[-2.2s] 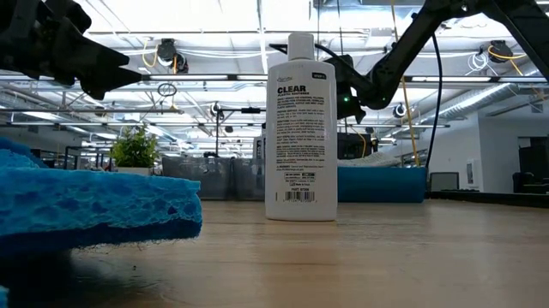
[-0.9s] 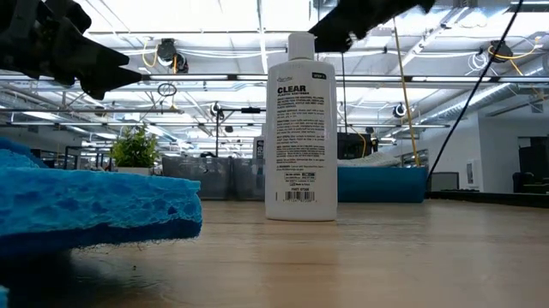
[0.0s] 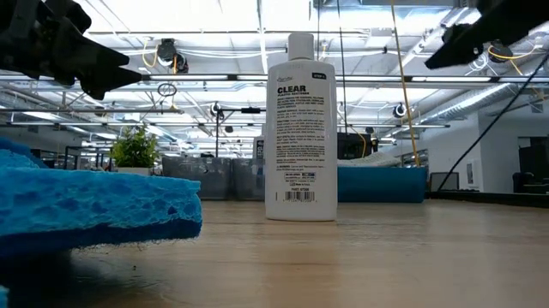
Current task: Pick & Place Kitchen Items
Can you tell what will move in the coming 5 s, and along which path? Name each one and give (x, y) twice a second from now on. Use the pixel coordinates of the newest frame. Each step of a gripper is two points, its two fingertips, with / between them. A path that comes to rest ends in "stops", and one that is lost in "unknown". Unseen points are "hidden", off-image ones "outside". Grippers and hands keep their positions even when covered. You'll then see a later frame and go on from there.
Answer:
robot's right gripper: (451, 58)/(426, 75) (462, 60)/(425, 82) (435, 67)/(405, 89) (394, 37)/(369, 66) (362, 24)/(343, 57) (334, 43)/(324, 73) (314, 33)/(309, 64) (313, 44)/(309, 73) (286, 57)/(284, 83) (272, 56)/(274, 80) (272, 61)/(274, 80)

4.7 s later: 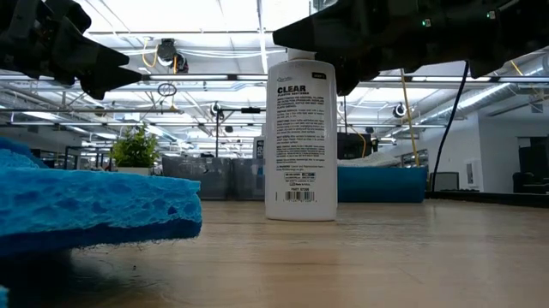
white plastic bottle: (301, 131) (301, 131) (301, 131) (300, 131) (300, 131) (300, 131) (299, 131) (299, 131) (299, 131) (278, 120) (246, 89)
robot's right gripper: (272, 59)/(275, 82) (272, 63)/(274, 79) (273, 66)/(274, 77) (273, 67)/(274, 74) (273, 67)/(274, 74) (273, 68)/(274, 74) (273, 69)/(274, 75) (273, 70)/(274, 76) (274, 71)/(274, 77) (263, 70)/(265, 77) (222, 43)/(225, 50)

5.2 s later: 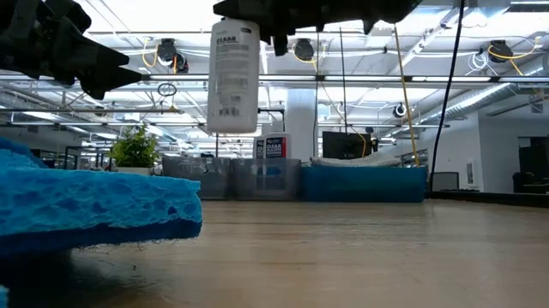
white plastic bottle: (234, 70) (254, 63) (268, 86) (272, 117) (269, 148) (267, 156) stops
robot's right gripper: (219, 22)/(222, 29) (245, 26)/(247, 31) (259, 54)/(262, 57) (263, 84)/(266, 87) (258, 120)/(262, 122) (257, 131)/(261, 133) (255, 130)/(263, 134) (256, 94)/(267, 100) (293, 23)/(295, 39) outside (433, 58)/(419, 71)

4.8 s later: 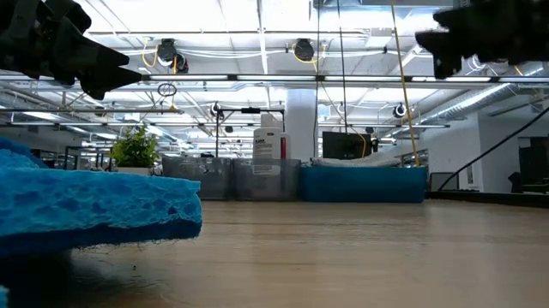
blue sponge: hidden hidden hidden hidden hidden hidden (181, 203) (181, 203) (181, 201) (183, 192) (189, 180)
robot's left gripper: (142, 76)/(129, 60) (142, 71)/(130, 53) (144, 59)/(132, 33) (162, 63)/(149, 36) (161, 181)/(146, 186) (170, 199)/(178, 197) (198, 161)/(185, 166) (177, 184)/(168, 184) (176, 192)/(157, 199) (178, 205)/(166, 214) (180, 197)/(177, 199)
robot's right gripper: (429, 29)/(414, 43) (440, 80)/(425, 91) (454, 78)/(440, 87) (450, 81)/(437, 90) (451, 85)/(438, 93) (451, 88)/(438, 97) (452, 91)/(439, 100) stops

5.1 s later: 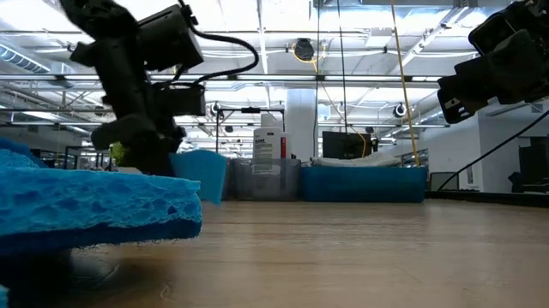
blue sponge: (191, 177) (201, 128) (202, 107) (203, 132) (198, 147) (195, 159) (192, 171) (190, 178) hidden hidden hidden
robot's left gripper: (180, 193)/(178, 194) (192, 142)/(192, 142) (195, 119)/(197, 119) (200, 143)/(202, 143) (197, 159)/(200, 158) (194, 165)/(196, 165) (189, 166)/(201, 164) (204, 161)/(216, 158) (228, 124)/(234, 115) (216, 35)/(205, 10) outside

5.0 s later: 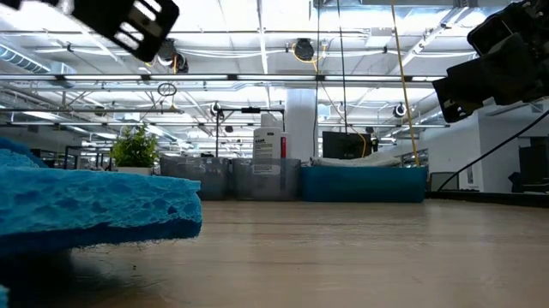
blue sponge: (86, 210) (180, 230) (195, 206) (195, 206) (195, 206) (195, 206) (195, 206) (206, 205) (224, 203) (231, 203) (231, 203)
blue sponge: (13, 164) hidden (157, 185) (159, 188) (160, 188) (160, 188) (158, 186) (168, 184) (196, 135) (205, 88) (200, 90)
blue sponge: (2, 299) (90, 184) (148, 244) stops
robot's left gripper: outside (104, 234)/(22, 235) (206, 148)/(200, 149) (177, 127)/(176, 103) (134, 176)/(146, 163) (141, 196)/(148, 170) (138, 196)/(142, 179) (148, 191)/(148, 190) (172, 151)/(172, 151) (182, 77)/(182, 77) (178, 89)/(178, 89)

